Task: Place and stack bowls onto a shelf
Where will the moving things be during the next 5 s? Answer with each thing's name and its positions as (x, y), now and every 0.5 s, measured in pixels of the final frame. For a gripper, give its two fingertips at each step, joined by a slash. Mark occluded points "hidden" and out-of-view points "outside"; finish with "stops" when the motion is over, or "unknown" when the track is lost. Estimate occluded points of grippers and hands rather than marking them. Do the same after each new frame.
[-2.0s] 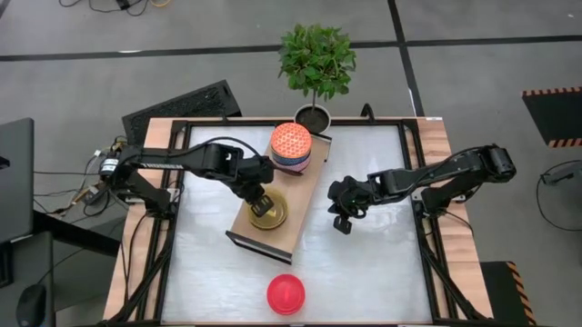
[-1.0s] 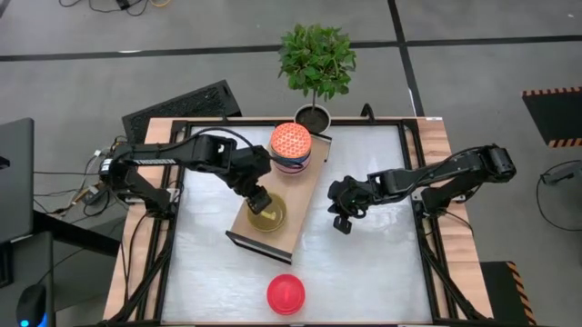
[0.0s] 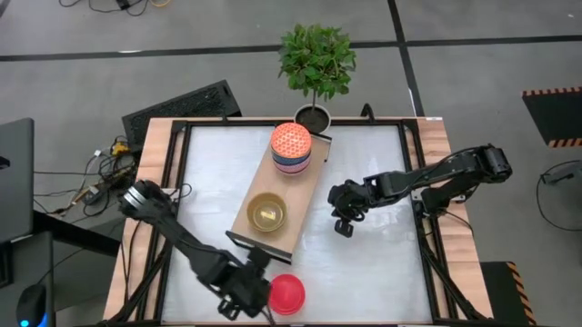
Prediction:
red bowl: (286, 294) (286, 294) (288, 294) (292, 291) (286, 287) (274, 284) (261, 232) (260, 201) (265, 204) (266, 207) (267, 209)
robot's left gripper: (260, 280)/(253, 291) (275, 296)/(266, 303) (280, 303)/(271, 310) (282, 298)/(273, 305) (278, 303)/(278, 303) (266, 313)/(266, 313) (261, 272)/(261, 272) (270, 211)/(270, 211) (272, 227)/(272, 227) stops

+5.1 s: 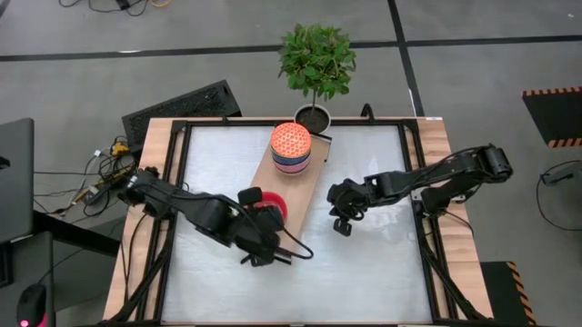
robot's left gripper: (273, 221)/(274, 228) (259, 186)/(260, 193) (261, 181)/(263, 189) (252, 176)/(252, 183) (228, 178)/(227, 183) (224, 181)/(224, 184) (229, 189)/(229, 193) (229, 191)/(230, 195) (231, 200)/(231, 204) stops
robot's right gripper: (330, 214)/(330, 214) (331, 200)/(331, 200) (382, 177)/(381, 175) (387, 180)/(386, 178) (382, 179)/(382, 177) (373, 189)/(373, 188) (368, 193)/(367, 192) stops

